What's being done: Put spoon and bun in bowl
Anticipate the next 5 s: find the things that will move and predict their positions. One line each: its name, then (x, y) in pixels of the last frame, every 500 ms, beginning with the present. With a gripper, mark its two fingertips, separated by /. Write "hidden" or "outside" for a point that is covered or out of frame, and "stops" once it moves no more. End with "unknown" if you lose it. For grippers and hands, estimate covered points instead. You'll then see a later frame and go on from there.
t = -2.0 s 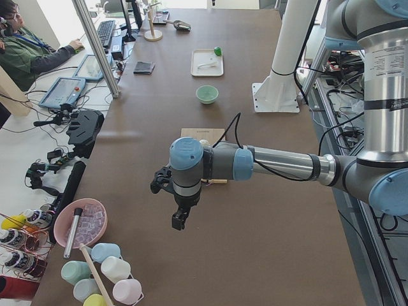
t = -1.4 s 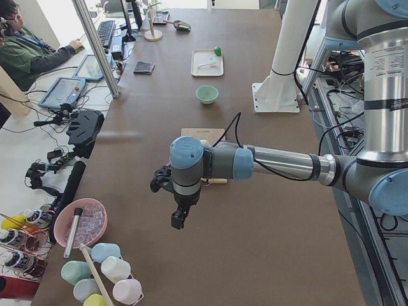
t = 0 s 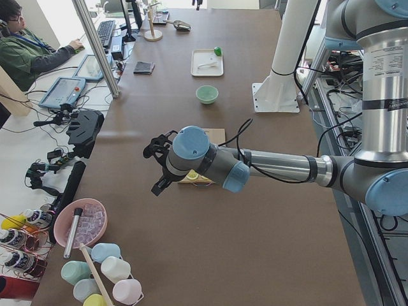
white spoon: (208, 64) (208, 64) (208, 64) (208, 64) (208, 64) (208, 67) (208, 72) (208, 77) (207, 82) (206, 88) (205, 92)
robot's left gripper: (159, 190)/(176, 173) (165, 177)/(181, 161) (167, 170)/(182, 154) (167, 169)/(181, 154) (167, 170)/(182, 154) (167, 170)/(181, 154) (167, 170)/(182, 154) (167, 170)/(182, 155) (167, 171)/(182, 155) (168, 171)/(183, 156) (171, 164)/(184, 148)
robot's right gripper: (197, 12)/(193, 8) (197, 29)/(194, 24) (202, 51)/(199, 44) (205, 67)/(202, 61) (205, 69)/(203, 64) (204, 68)/(203, 66) (202, 69)/(202, 68) (199, 76)/(200, 74) (198, 86)/(199, 85) (201, 88)/(203, 86) (195, 80)/(201, 74)

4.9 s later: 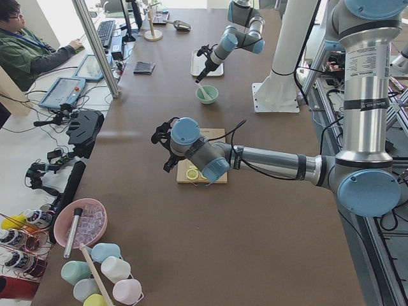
white bun: hidden (203, 145) (204, 145) (204, 145) (206, 130) (208, 108) (210, 92) (212, 91) hidden hidden hidden
robot's left gripper: (171, 167)/(184, 151) (180, 151)/(190, 136) (191, 147)/(199, 134) (196, 148)/(201, 140) (198, 137)/(199, 136) (196, 108)/(196, 107) (206, 88)/(206, 87) (208, 86)/(209, 83) (205, 89)/(208, 77) (194, 105)/(200, 92) (180, 137)/(189, 124)
robot's right gripper: (196, 83)/(202, 76) (190, 63)/(193, 56) (187, 41)/(186, 34) (188, 36)/(185, 30) (187, 35)/(185, 29) (189, 29)/(186, 23) (193, 22)/(190, 16) (194, 21)/(191, 16) (196, 21)/(193, 16) (203, 18)/(201, 12) (206, 11)/(204, 6)

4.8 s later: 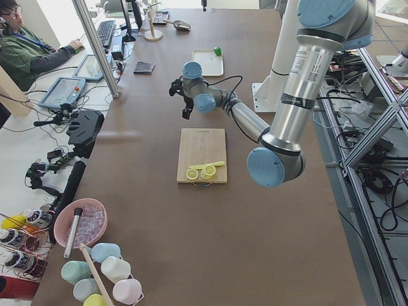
robot's left gripper: (187, 121)/(194, 108) (169, 160)/(181, 147) (175, 214)/(188, 195) (183, 229)/(193, 208) (190, 225)/(198, 203) (190, 218)/(198, 197) stops

